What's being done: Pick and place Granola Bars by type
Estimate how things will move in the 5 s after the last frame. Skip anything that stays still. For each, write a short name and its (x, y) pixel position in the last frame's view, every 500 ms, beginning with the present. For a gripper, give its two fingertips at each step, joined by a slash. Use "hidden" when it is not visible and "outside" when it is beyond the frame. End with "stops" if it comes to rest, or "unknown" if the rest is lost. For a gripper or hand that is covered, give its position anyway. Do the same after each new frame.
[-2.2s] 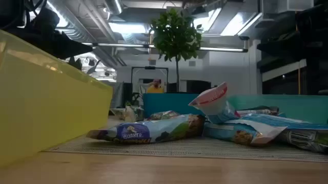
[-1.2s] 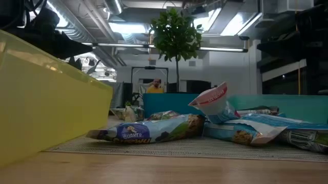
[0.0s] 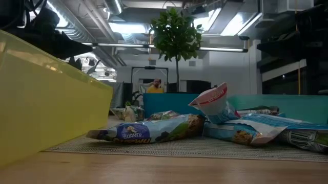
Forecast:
green and tan granola bar: (120, 113) (120, 113) (120, 113) (120, 113) (120, 113) (120, 113) (120, 113) (120, 113) (119, 112) (119, 92) hidden
robot's left gripper: (93, 49)/(93, 49) (93, 49)/(93, 49) (92, 30)/(91, 29) outside (128, 18)/(128, 18) (124, 66)/(121, 66) (124, 93)/(112, 94) (129, 109)/(119, 113) (126, 111)/(120, 112) (110, 95)/(109, 95) outside
robot's right gripper: (257, 44)/(257, 45) (257, 44)/(257, 44) (257, 45)/(256, 45) (258, 33)/(258, 33) outside stops

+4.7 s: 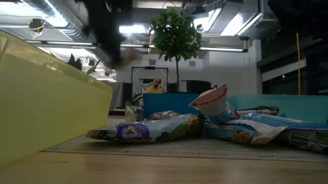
robot's left gripper: (121, 59)/(121, 59) outside outside outside (22, 17)/(21, 16) outside (27, 104)/(25, 104) (38, 102)/(30, 99) (71, 60)/(67, 55) (105, 20)/(111, 14) outside
robot's right gripper: outside outside outside outside outside outside outside outside outside/(269, 6) outside/(245, 20) (270, 39)/(241, 61)

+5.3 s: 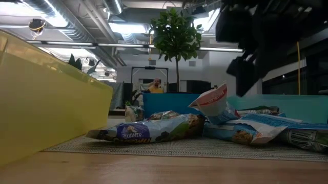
green and red granola bar: (250, 112) (245, 114) (229, 100) (213, 85) hidden hidden (249, 18) (252, 34) (256, 60) (259, 87) hidden
robot's right gripper: (256, 78)/(238, 95) (251, 115)/(239, 121) (239, 114)/(235, 115) (228, 100)/(228, 101) (197, 15)/(197, 15) outside outside (267, 18)/(267, 18) (262, 56)/(262, 56) (262, 83)/(262, 83) (275, 99)/(275, 99)

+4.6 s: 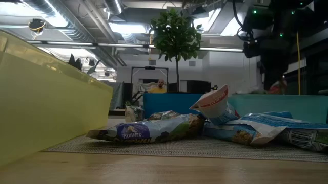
blue granola bar with red markings: (262, 119) (262, 119) (262, 119) (262, 119) (262, 119) (262, 119) (262, 119) (262, 119) (255, 111) (238, 73) (235, 19)
granola bar with white and red wrapper end: (216, 106) (216, 106) (216, 106) (216, 106) (216, 106) (216, 106) (216, 106) (216, 106) (214, 111) stops
robot's right gripper: (264, 87)/(265, 87) (274, 98)/(274, 98) (268, 98)/(269, 98) (263, 90)/(264, 93) (250, 44)/(244, 49) (283, 42)/(266, 48) (293, 97)/(257, 101) (287, 128)/(258, 124) (266, 121)/(259, 119) (240, 79)/(237, 79) (234, 28)/(233, 30)

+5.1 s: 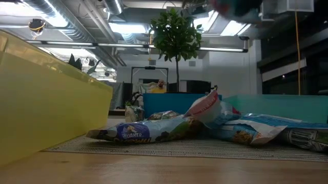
blue granola bar with red markings: (236, 8) hidden (256, 12) (253, 35) (248, 67) (250, 88) (257, 96) hidden hidden hidden hidden
robot's right gripper: (236, 15)/(235, 17) outside (255, 7)/(256, 8) (250, 39)/(251, 39) (242, 68)/(243, 69) (254, 91)/(255, 91) (257, 99)/(258, 99) (254, 96)/(257, 97) (235, 46)/(232, 52) outside outside

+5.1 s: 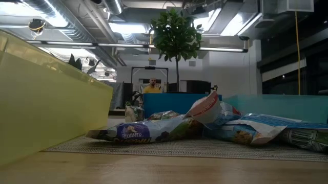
granola bar with white and red wrapper end: (213, 111) (213, 111) (213, 111) (213, 110) (213, 109) (216, 110) (221, 111) (227, 112) stops
robot's right gripper: outside (237, 12)/(205, 23) (229, 61)/(198, 66) (229, 94)/(205, 97) (237, 111)/(215, 113) (225, 112)/(221, 112) (220, 74)/(219, 74) (199, 42)/(198, 43) (234, 78)/(212, 88) (246, 109)/(220, 114) (243, 121)/(224, 124)

